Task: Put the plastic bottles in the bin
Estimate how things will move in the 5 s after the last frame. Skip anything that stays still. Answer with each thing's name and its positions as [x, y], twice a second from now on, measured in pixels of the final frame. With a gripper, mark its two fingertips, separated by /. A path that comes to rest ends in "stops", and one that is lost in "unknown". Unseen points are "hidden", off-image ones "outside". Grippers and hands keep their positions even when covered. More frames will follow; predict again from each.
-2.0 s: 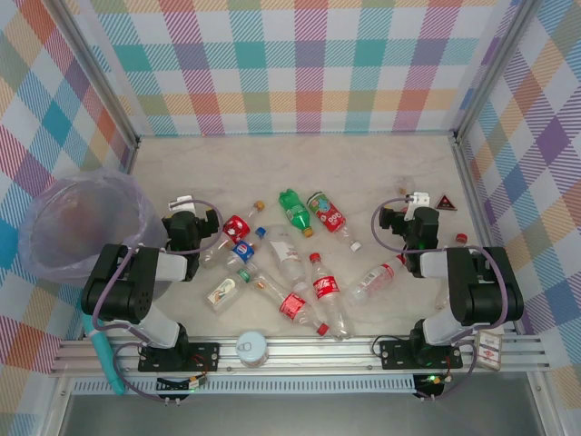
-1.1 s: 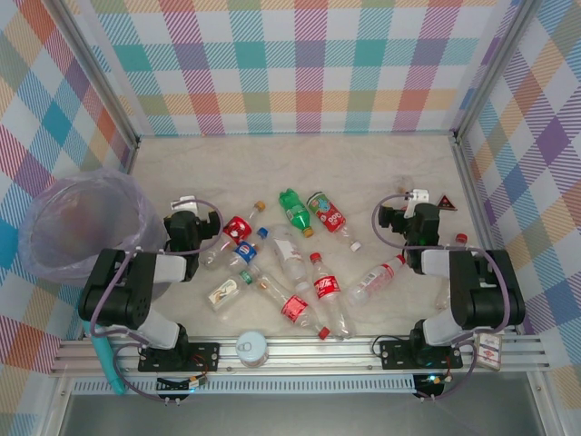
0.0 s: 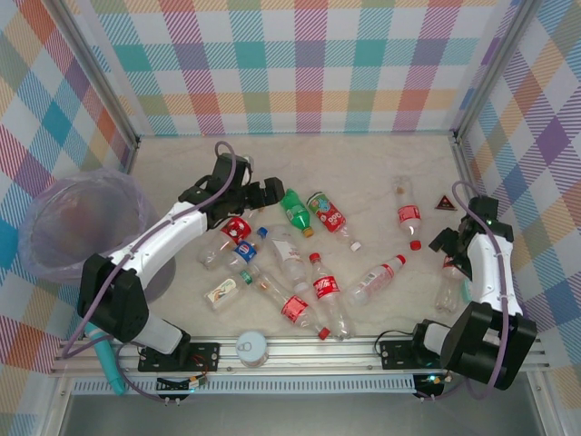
cola bottle with red cap: [451, 275] [452, 275] [451, 274] [445, 273] [438, 272] [431, 271] [430, 271] [429, 270] [425, 270] [421, 271] [416, 273]
cola bottle with red cap: [408, 210] [408, 210] [408, 210] [408, 210] [408, 210] [408, 210] [408, 210] [409, 210] [415, 213] [419, 213] [414, 212]
robot's left gripper: [251, 199]/[279, 191] [255, 209]/[281, 197] [257, 209]/[281, 195] [257, 209]/[281, 193] [258, 208]/[282, 193] [263, 207]/[288, 192] [266, 206]/[290, 192] [265, 205]/[290, 193] [265, 207]/[289, 195] [270, 205]/[295, 195] [270, 206]/[296, 196]
robot's right gripper: [441, 250]/[469, 273] [448, 241]/[474, 264] [442, 238]/[467, 260] [438, 240]/[460, 260] [447, 225]/[464, 242] [445, 220]/[461, 236] [434, 228]/[457, 250] [419, 239]/[442, 260] [419, 244]/[437, 261] [424, 230]/[444, 249] [414, 251]/[433, 270]

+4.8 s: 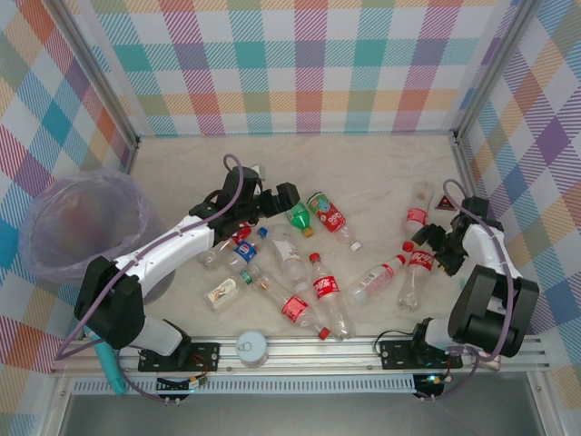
bin with purple liner: [94, 235] [94, 235] [94, 235] [94, 235] [94, 235] [94, 235] [94, 235] [94, 235] [94, 235] [94, 235] [102, 224]
cola bottle with red cap: [417, 272] [415, 275] [393, 248] [370, 222] [361, 215] [356, 211] [307, 201] [190, 184] [73, 166] [85, 204] [108, 195]
robot's left gripper: [270, 206]/[296, 195] [271, 207]/[297, 196] [299, 204]/[324, 201] [333, 224]/[356, 232] [351, 225]/[370, 232] [352, 224]/[362, 227] [344, 212]/[353, 216] [206, 154]/[220, 152] [88, 197]/[103, 188] [104, 226]/[114, 216] [127, 218]/[135, 209]
robot's right gripper: [417, 244]/[437, 264] [417, 251]/[432, 266] [400, 206]/[413, 218] [366, 189]/[376, 200] [355, 189]/[365, 199] [351, 186]/[364, 199] [367, 170]/[388, 187] [372, 187]/[394, 204] [364, 187]/[385, 202] [361, 184]/[382, 198] [362, 184]/[383, 197]

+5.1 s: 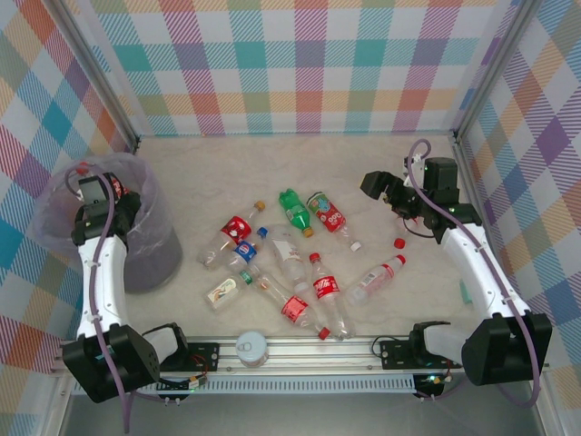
bin with purple liner: [103, 222] [169, 177] [241, 152] [247, 151] stops
cola bottle with red cap: [113, 193] [189, 153] [261, 132] [270, 133] hidden [255, 159] stops
cola bottle with red cap: [409, 211] [409, 211] [409, 211] [409, 211] [409, 211] [412, 211] [409, 209] [398, 206] [393, 203] [394, 202] [373, 201]
robot's left gripper: [132, 213]/[140, 204] [189, 171]/[198, 166] [262, 151]/[272, 149] [258, 152]/[281, 151] [229, 134]/[260, 136] [210, 155]/[242, 155] [242, 184]/[268, 180] [272, 177]/[293, 168] [269, 178]/[291, 170] [265, 177]/[287, 169] [283, 176]/[306, 167]
robot's right gripper: [362, 184]/[383, 197] [364, 186]/[386, 200] [371, 189]/[395, 202] [383, 193]/[409, 208] [404, 211]/[430, 231] [397, 224]/[420, 242] [397, 224]/[413, 237] [376, 205]/[394, 213] [377, 209]/[402, 220] [381, 213]/[398, 219] [362, 215]/[377, 217]

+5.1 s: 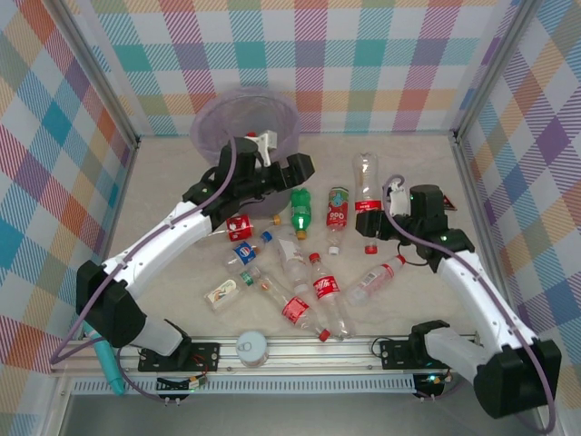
cola bottle with red cap: [368, 202] [351, 208] [348, 206] [348, 204] [342, 163] [258, 90] [249, 104] [244, 118] [253, 134] [258, 143] hidden
robot's left gripper: [289, 175]/[313, 166] [319, 177]/[343, 170] [339, 185]/[358, 180] [342, 181]/[354, 178] [334, 140]/[343, 137] [244, 74]/[252, 67] [197, 72]/[205, 65] [234, 103]/[245, 100] [251, 123]/[262, 121] [246, 125]/[267, 123] [234, 114]/[261, 113]
robot's right gripper: [356, 219]/[371, 219] [341, 228]/[354, 225] [337, 228]/[349, 224] [335, 225]/[352, 220] [365, 210]/[395, 207] [383, 222]/[417, 224] [388, 225]/[423, 230] [392, 229]/[428, 236] [399, 235]/[432, 247] [395, 237]/[423, 255] [387, 248]/[405, 266]

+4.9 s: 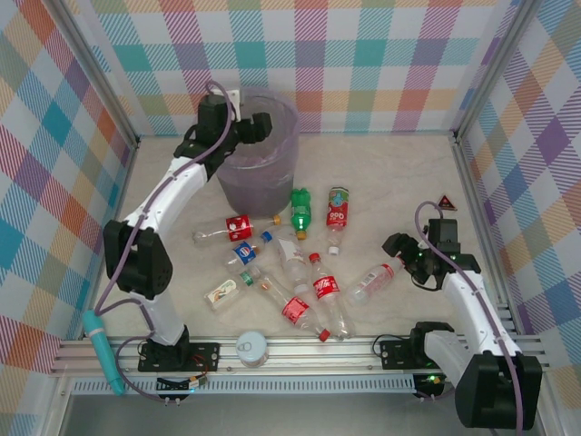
clear bottle with red stripe: [374, 281] [374, 281] [374, 281] [376, 279] [382, 281] [383, 281] [384, 253] [373, 236] [366, 225] [367, 224] [351, 186]
robot's left gripper: [239, 120]/[265, 119] [236, 122]/[268, 127] [254, 192]/[284, 197] [266, 198]/[294, 202] [267, 200]/[296, 202] [273, 208]/[301, 212] [292, 206]/[319, 213] [341, 226]/[363, 238] [360, 230]/[375, 238] [362, 230]/[373, 235] [348, 200]/[358, 203]
robot's right gripper: [387, 247]/[406, 265] [383, 251]/[402, 272] [382, 256]/[398, 273] [384, 248]/[394, 258] [377, 249]/[397, 265] [375, 263]/[392, 273] [381, 234]/[392, 240] [370, 204]/[378, 210] [367, 205]/[374, 212] [371, 201]/[388, 214] [400, 196]/[418, 211]

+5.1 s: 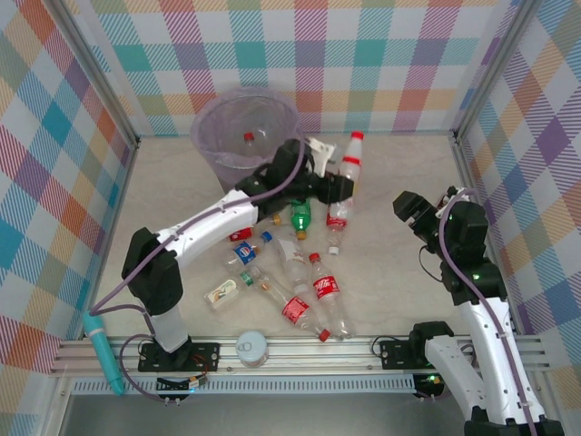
clear bottle with red stripe: [348, 176] [297, 96] [247, 97] [260, 139] hidden hidden hidden hidden hidden hidden hidden
bottle with red and green label: [337, 218] [337, 218] [337, 218] [337, 218] [337, 218] [337, 218] [337, 218] [337, 218] [343, 216] [370, 203] [383, 177]
robot's left gripper: [345, 184]/[356, 187] [294, 105]/[305, 107] [243, 105]/[255, 106] [243, 122]/[263, 125] [240, 123]/[266, 126] [193, 155]/[227, 153] [207, 205]/[236, 201] [234, 218]/[255, 209] [255, 210]/[279, 203] [289, 182]/[315, 177] [292, 134]/[318, 128]
robot's right gripper: [400, 196]/[418, 212] [392, 194]/[411, 209] [390, 194]/[409, 209] [389, 194]/[408, 209] [388, 195]/[407, 210] [376, 223]/[396, 234] [348, 228]/[373, 239] [333, 225]/[359, 234] [330, 227]/[349, 233] [367, 216]/[379, 221] [370, 196]/[380, 199]

